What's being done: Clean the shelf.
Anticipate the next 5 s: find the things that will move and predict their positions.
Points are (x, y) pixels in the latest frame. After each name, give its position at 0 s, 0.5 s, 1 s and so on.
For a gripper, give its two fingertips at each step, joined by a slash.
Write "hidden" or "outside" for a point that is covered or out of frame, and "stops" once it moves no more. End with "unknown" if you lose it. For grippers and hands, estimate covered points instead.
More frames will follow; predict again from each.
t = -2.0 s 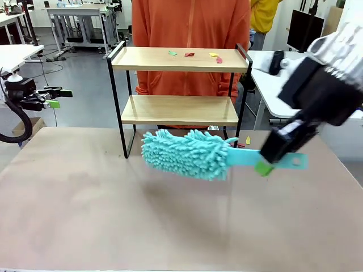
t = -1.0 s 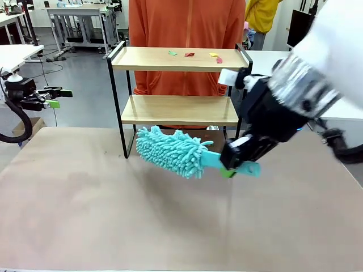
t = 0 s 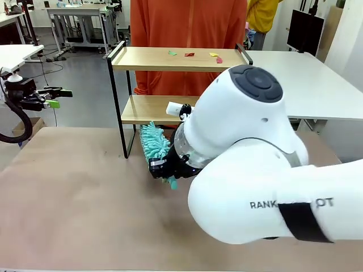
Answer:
turquoise microfiber duster: (157, 151) (155, 151) (153, 149) (151, 147) (145, 146) (142, 153) (142, 155) (151, 151) (170, 148) (192, 146) (212, 145)
robot's right gripper: (167, 180)/(163, 179) (164, 181)/(160, 181) (162, 179)/(158, 179) (157, 174)/(152, 174) (149, 169)/(145, 169) (144, 180)/(140, 179) (142, 184)/(138, 183) (148, 180)/(144, 179) (168, 179)/(164, 178) (192, 176)/(189, 175) (209, 176)/(206, 174)

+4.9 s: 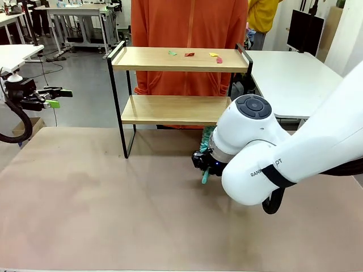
turquoise microfiber duster: (209, 145) (221, 146) (221, 146) (218, 146) (205, 147) (184, 152) (176, 151) (172, 147) (184, 149) (223, 160) (242, 176)
robot's right gripper: (206, 175)/(202, 173) (220, 177)/(217, 176) (220, 177)/(217, 175) (218, 176)/(214, 175) (209, 176)/(205, 175) (195, 185)/(191, 185) (192, 182)/(188, 182) (190, 171)/(187, 171) (193, 158)/(190, 159) (263, 169)/(260, 169) (297, 187)/(295, 188)

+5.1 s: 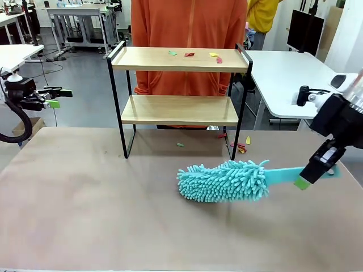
turquoise microfiber duster: (245, 180) (243, 174) (242, 178) (242, 178) (242, 178) (242, 178) (236, 164) (213, 115) (179, 43) (169, 29) (158, 23)
robot's right gripper: (299, 187)/(297, 189) (298, 182)/(296, 184) (297, 186)/(295, 187) (297, 186)/(295, 187) (297, 186)/(295, 187) (297, 186)/(295, 187) (294, 179)/(292, 181) (273, 127)/(271, 128) (212, 58)/(207, 56) (202, 51)/(197, 49) (186, 44)/(180, 42)

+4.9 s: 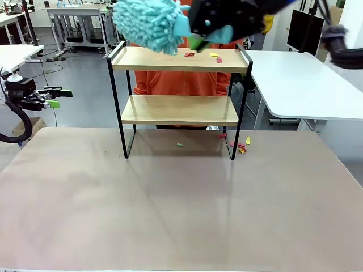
turquoise microfiber duster: (163, 26) (139, 12) (134, 25) (129, 38) (126, 46) (134, 46) (163, 44) (196, 45) (216, 49) (235, 52) (247, 43)
green paper scrap: (172, 53) (172, 53) hidden hidden hidden hidden hidden hidden hidden (226, 99) (226, 99)
red paper scrap: (189, 54) (189, 54) hidden hidden hidden hidden (189, 54) hidden hidden (210, 107) (210, 107)
yellow paper scrap: (213, 54) (213, 54) hidden hidden hidden hidden hidden (216, 66) (223, 96) (231, 126) (234, 138)
pink paper scrap: (219, 60) (219, 60) hidden hidden hidden hidden (219, 60) (219, 60) hidden hidden (240, 96)
robot's right gripper: (196, 48)/(191, 47) (151, 26)/(144, 24) (127, 29)/(121, 26) (126, 54)/(121, 52) (125, 68)/(120, 66) (129, 69)/(124, 67) (153, 68)/(149, 66) (211, 70)/(206, 68) (258, 89)/(253, 88) (257, 92)/(252, 91) (263, 65)/(258, 63)

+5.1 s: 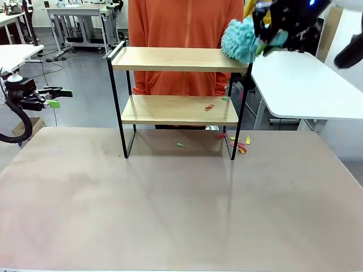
turquoise microfiber duster: (249, 40) (208, 18) (208, 55) (218, 106) (228, 158) (241, 175) (240, 173) (240, 173) (226, 151) (213, 136) (209, 134)
pink paper scrap: (240, 96) (243, 144) hidden hidden hidden hidden hidden hidden hidden (244, 154) (244, 154)
robot's left gripper: (61, 105)/(73, 94) (61, 105)/(73, 94) (61, 105)/(73, 94) (61, 105)/(73, 94) (61, 105)/(73, 94) (61, 105)/(73, 94) (61, 105)/(73, 94) (61, 105)/(73, 94) (66, 107)/(81, 96) (75, 133)/(91, 121) (85, 153)/(98, 136)
robot's right gripper: (264, 55)/(259, 53) (239, 32)/(234, 29) (213, 41)/(209, 38) (230, 106)/(227, 107) (292, 166)/(291, 169) (316, 175)/(316, 178) (317, 174)/(316, 177) (317, 174)/(316, 177) (292, 152)/(292, 155) (277, 138)/(278, 141) (267, 142)/(267, 145)

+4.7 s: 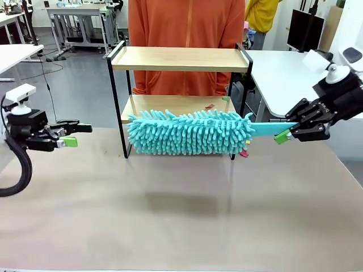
turquoise microfiber duster: (210, 133) (208, 135) (207, 137) (206, 138) (207, 139) (208, 139) (209, 140) (210, 141) (210, 142) (210, 145) (210, 146)
robot's left gripper: (78, 143)/(92, 129) (85, 153)/(98, 136) (99, 153)/(109, 136) (119, 148)/(125, 129) (138, 155)/(144, 135) (158, 153)/(164, 134) (167, 146)/(168, 143) stops
robot's right gripper: (274, 139)/(274, 142) (268, 144)/(269, 147) (267, 143)/(268, 146) (265, 144)/(266, 147) (266, 144)/(267, 147) (267, 144)/(267, 147) (268, 144)/(269, 147) (267, 145)/(268, 148) (267, 142)/(270, 151) (278, 123)/(281, 135) (331, 75)/(334, 82)

